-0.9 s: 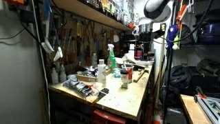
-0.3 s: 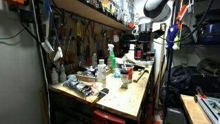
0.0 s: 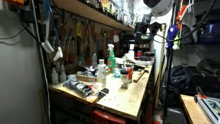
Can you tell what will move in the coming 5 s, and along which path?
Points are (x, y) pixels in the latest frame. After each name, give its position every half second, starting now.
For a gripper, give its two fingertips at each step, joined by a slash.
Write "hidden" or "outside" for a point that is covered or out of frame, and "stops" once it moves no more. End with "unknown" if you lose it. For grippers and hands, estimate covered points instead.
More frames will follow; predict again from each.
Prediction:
white plastic bottle: (102, 74) (102, 74) (102, 74) (102, 74) (102, 74) (102, 74) (102, 74) (103, 71) (104, 65) (106, 59) (113, 57)
gripper: (135, 54)/(135, 52) (121, 42)/(118, 41) (120, 45)/(116, 44) (113, 51)/(106, 51) (112, 61)/(106, 64) (109, 63)/(101, 66) (107, 66)/(98, 68) (105, 67)/(97, 70) (104, 67)/(98, 69) (108, 54)/(103, 54) (114, 51)/(109, 51)

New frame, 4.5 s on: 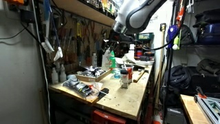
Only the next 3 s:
white plastic bottle: (106, 59) (114, 57) (121, 56) (127, 56) (127, 60) (127, 61) (127, 62)
gripper: (108, 54)/(103, 54) (115, 50)/(110, 51) (131, 46)/(126, 48) (128, 51)/(123, 52) (128, 55)/(123, 57) (128, 58)/(123, 60) (132, 55)/(124, 57)

